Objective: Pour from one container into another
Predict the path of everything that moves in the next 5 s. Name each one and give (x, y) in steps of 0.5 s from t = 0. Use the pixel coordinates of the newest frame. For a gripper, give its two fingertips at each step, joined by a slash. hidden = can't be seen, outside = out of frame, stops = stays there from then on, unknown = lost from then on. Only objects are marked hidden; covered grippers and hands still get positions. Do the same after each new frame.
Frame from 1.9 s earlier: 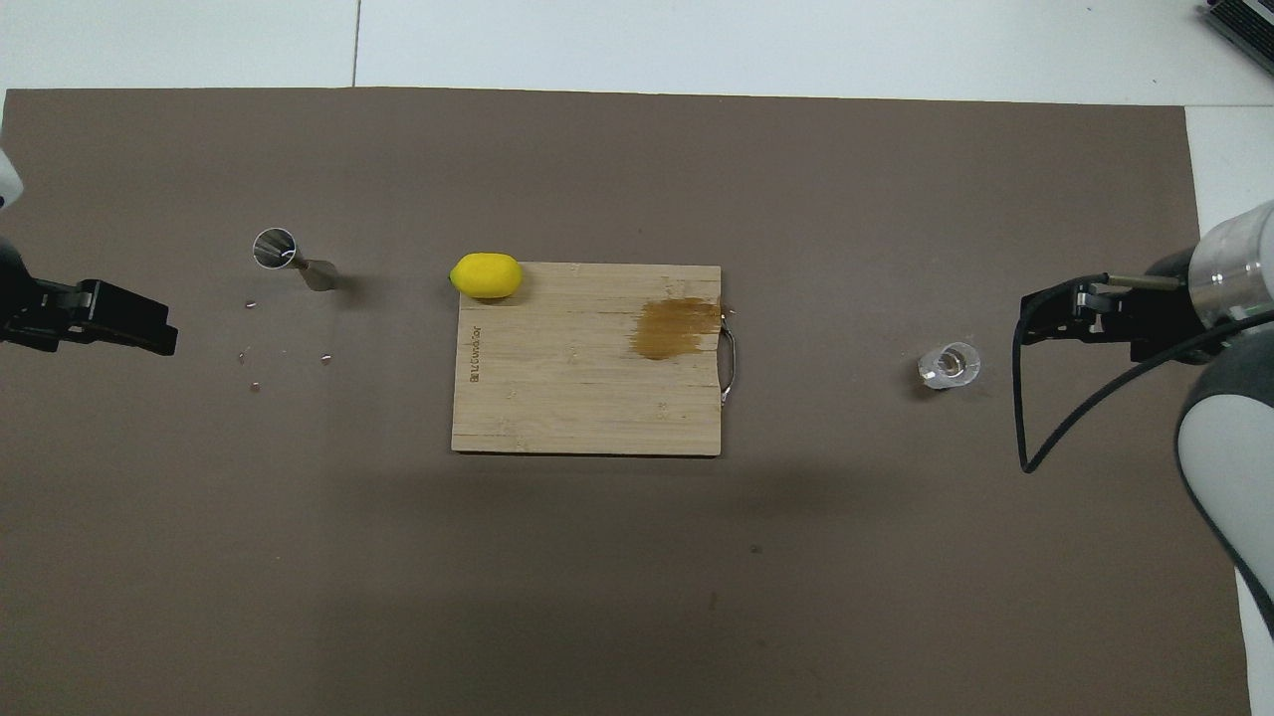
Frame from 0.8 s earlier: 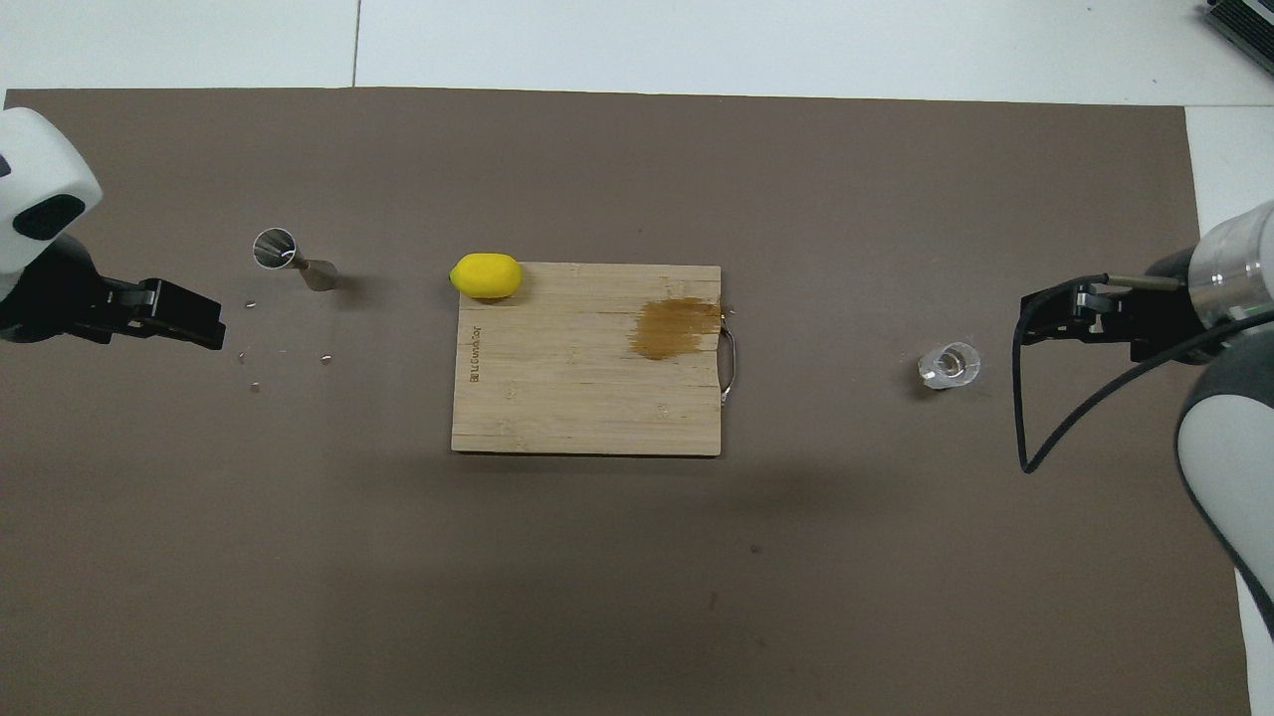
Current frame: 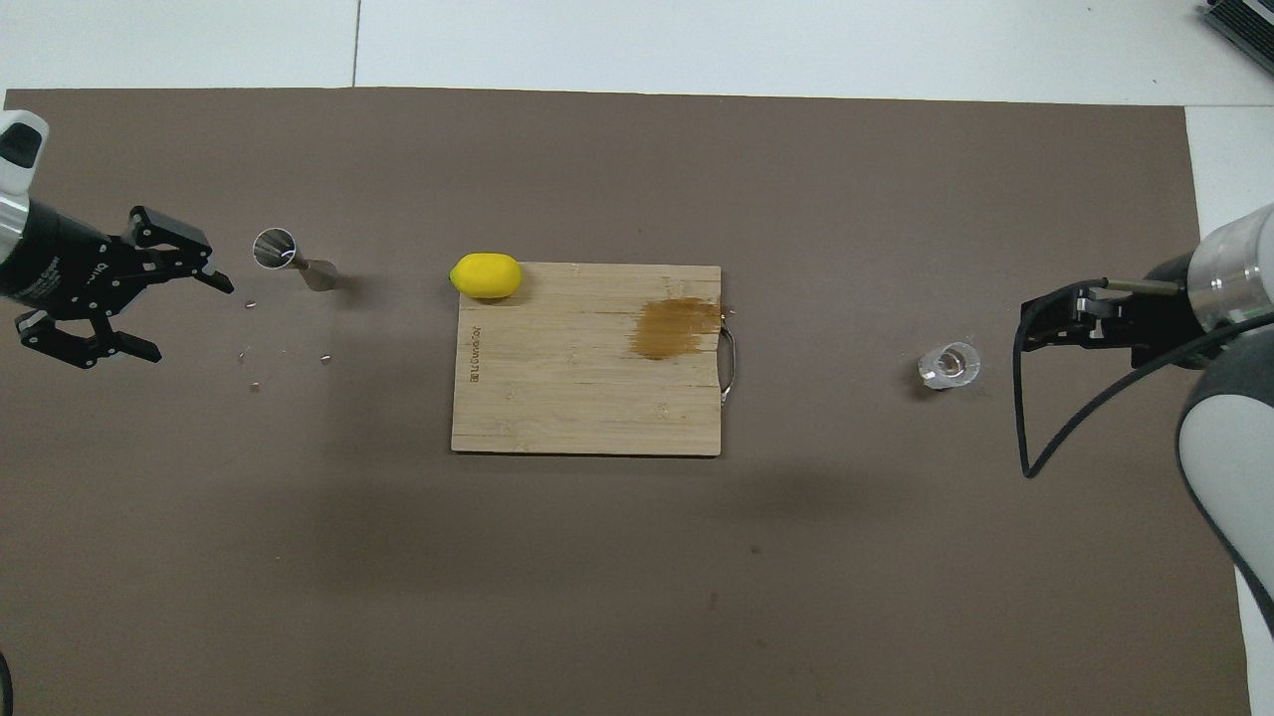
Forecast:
metal jigger: (293, 259) (293, 259) (293, 259) (293, 259) (293, 259) (293, 259) (293, 259) (293, 259) (296, 262) (306, 266) (374, 258)
robot's left gripper: (226, 287)/(158, 349) (206, 239)/(192, 322) (207, 224)/(222, 297) (231, 231)/(252, 301) (252, 233)/(276, 302) (249, 222)/(278, 288) (268, 225)/(297, 290) (270, 226)/(298, 285) (284, 237)/(301, 273) (296, 241)/(310, 275) (361, 229)/(372, 269)
robot's right gripper: (1133, 354)/(1028, 338) (1147, 355)/(1042, 337) (1142, 365)/(1041, 328) (1111, 366)/(1039, 293) (1080, 385)/(1038, 303) (1033, 399)/(1015, 324) (1015, 397)/(1006, 326) (1001, 397)/(995, 328) (988, 404)/(984, 337) (969, 406)/(969, 338) (949, 408)/(953, 342)

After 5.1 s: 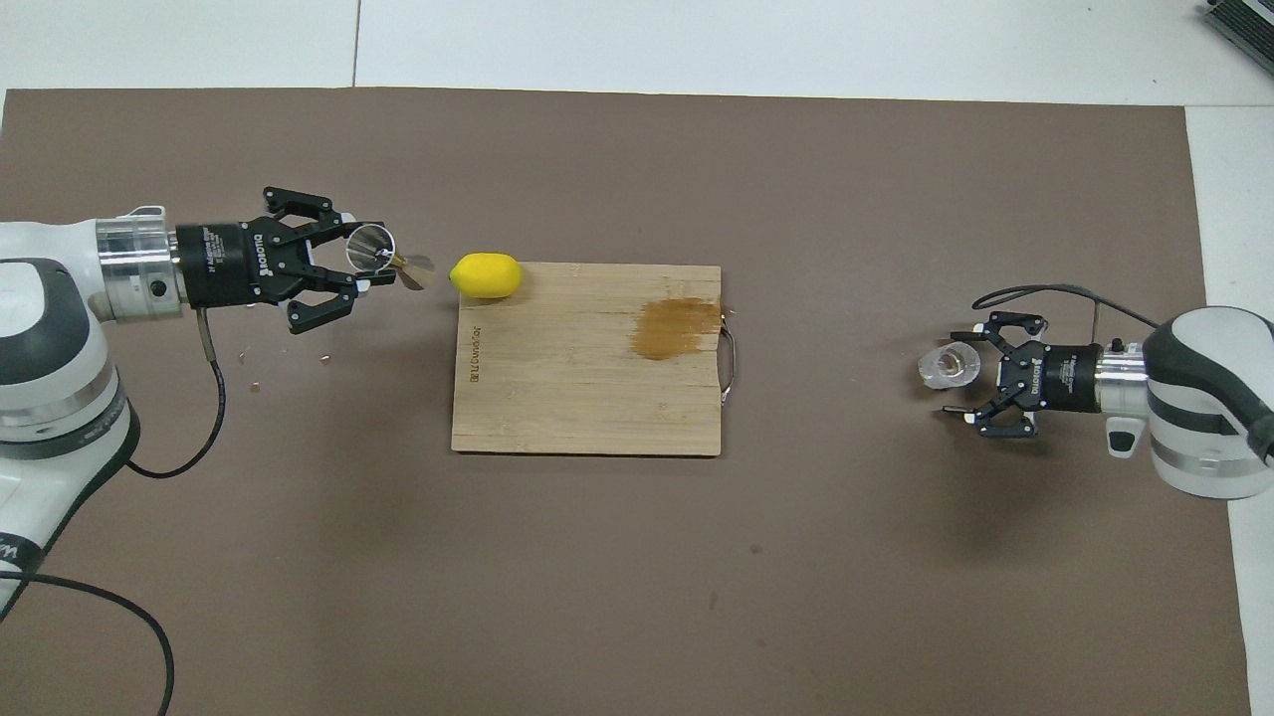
metal jigger: (386, 257) (523, 278) (625, 315) (667, 339) stops
small clear glass: (950, 366) (950, 366) (950, 366) (950, 366) (950, 363) (950, 360) (939, 343) (891, 312) (817, 298) (754, 299) (716, 307)
robot's left gripper: (381, 229)/(391, 271) (528, 250)/(541, 292) (637, 289)/(660, 326) (663, 322)/(685, 356) (669, 323)/(690, 358) (658, 309)/(694, 374) (672, 286)/(707, 364) (598, 260)/(600, 347) (475, 226)/(460, 311) (362, 203)/(322, 279) (243, 227)/(177, 288)
robot's right gripper: (945, 406)/(951, 339) (936, 403)/(943, 336) (936, 403)/(943, 336) (933, 397)/(939, 341) (934, 393)/(940, 343) (933, 384)/(937, 348) (921, 363)/(927, 326) (885, 334)/(888, 294) (811, 324)/(809, 281) (743, 325)/(742, 283) (718, 333)/(717, 290)

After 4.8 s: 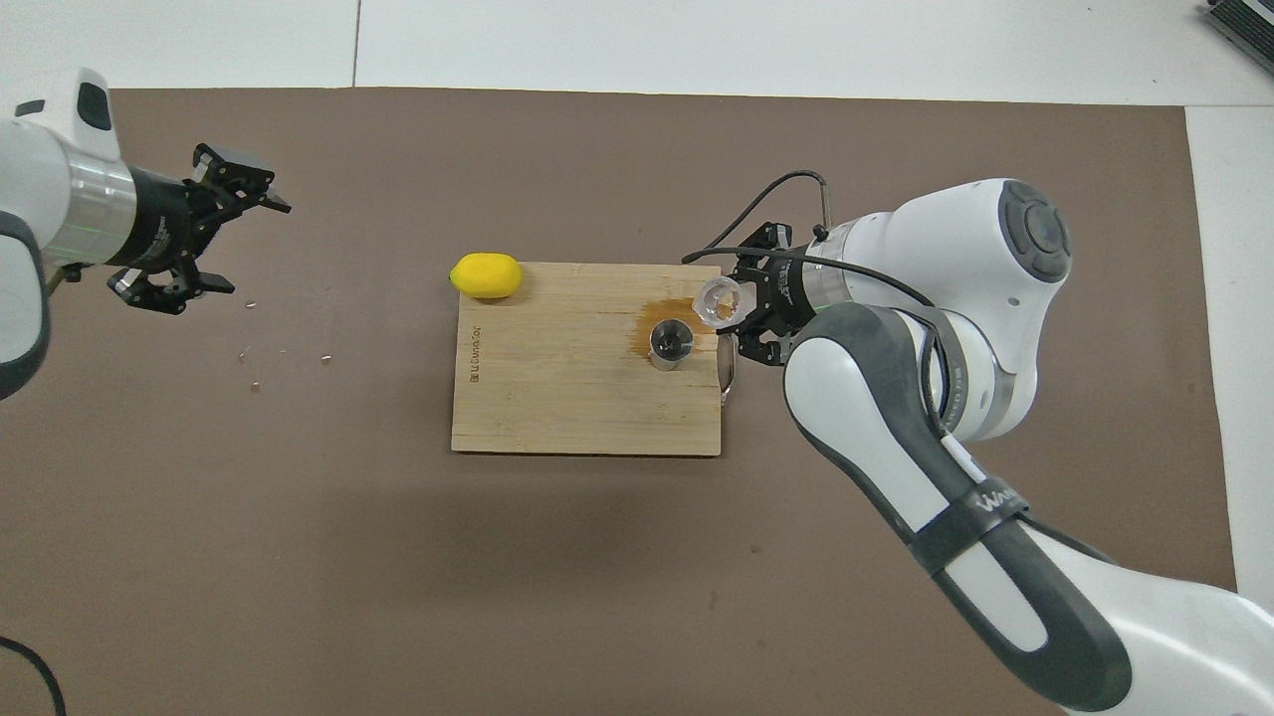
small clear glass: (721, 302) (710, 315) (702, 331) (709, 328) (708, 326) (704, 326) (699, 326) stops
robot's left gripper: (279, 206)/(229, 280) (225, 258)/(137, 292) (176, 335)/(67, 331) (171, 346)/(60, 343) (153, 364)/(39, 362) (150, 367)/(36, 366) (122, 365)/(7, 368) (132, 362)/(18, 364) (144, 364)/(30, 364) stops
robot's right gripper: (724, 329)/(723, 286) (718, 339)/(714, 296) (719, 354)/(709, 313) (728, 344)/(716, 304) (732, 339)/(718, 298) (726, 340)/(710, 300) (725, 338)/(707, 299) (723, 338)/(704, 299) (725, 337)/(706, 298) stops

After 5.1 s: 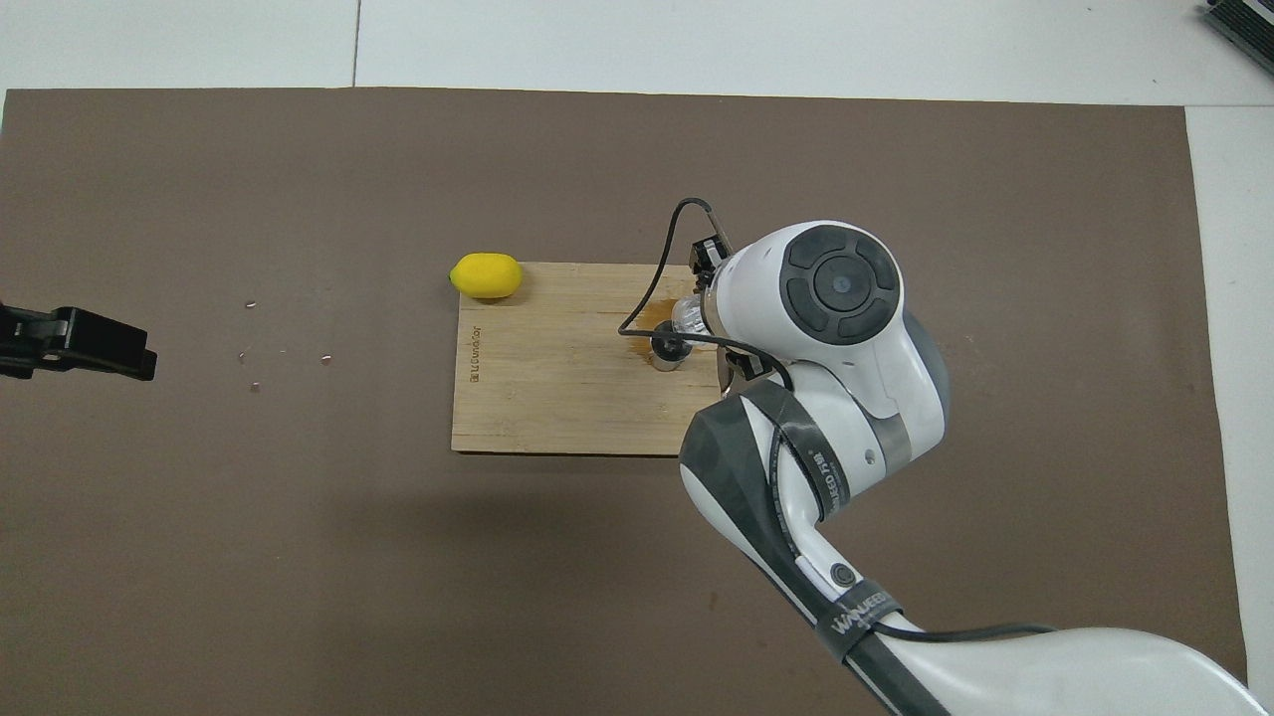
small clear glass: (695, 316) (701, 312) (712, 301) (755, 281) (837, 307) (905, 340) (940, 361) (949, 370) stops
robot's right gripper: (719, 331)/(703, 290) (721, 329)/(709, 288) (724, 323)/(718, 280) (757, 310)/(757, 268) (834, 335)/(834, 296) (899, 364)/(896, 326) (931, 382)/(925, 346) (939, 395)/(933, 354) (971, 410)/(957, 343) (1034, 407)/(995, 347) (991, 389)/(927, 351)

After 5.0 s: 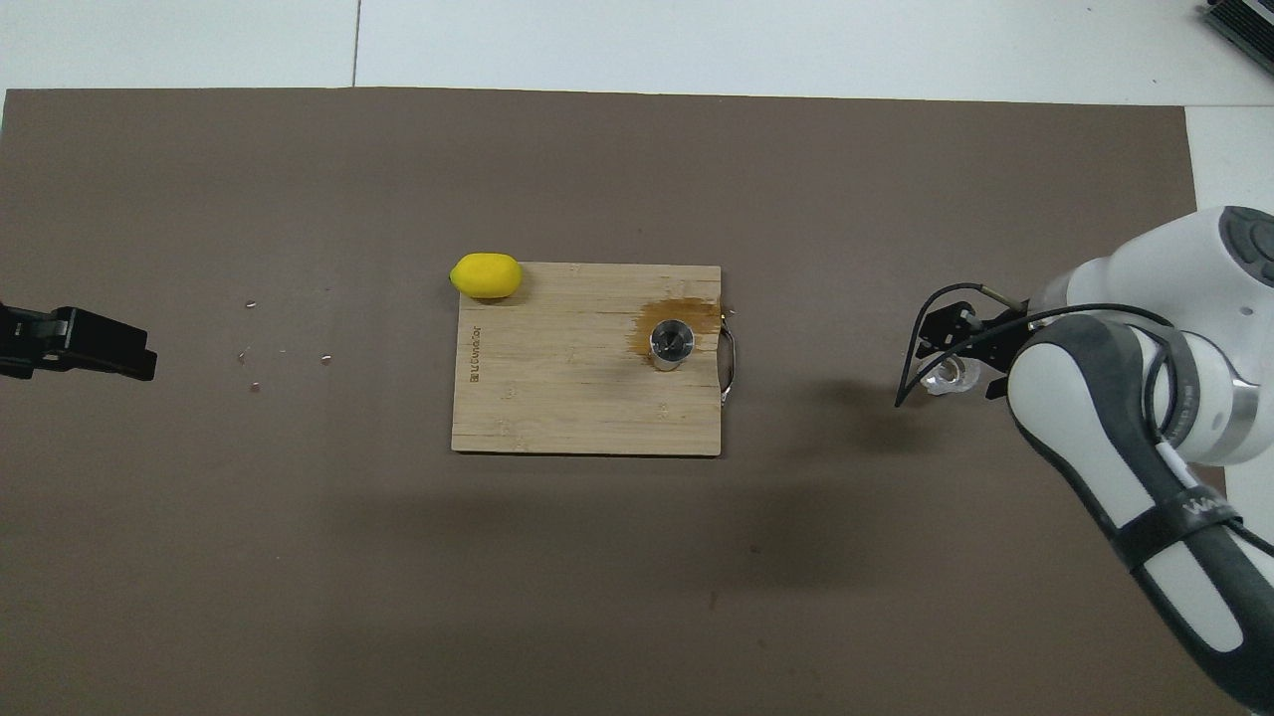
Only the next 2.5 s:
robot's right gripper: (989, 388)/(924, 351) (999, 356)/(913, 333) (1094, 323)/(988, 299) (1120, 335)/(1011, 312) (1109, 351)/(1003, 327) (1112, 357)/(1007, 336)

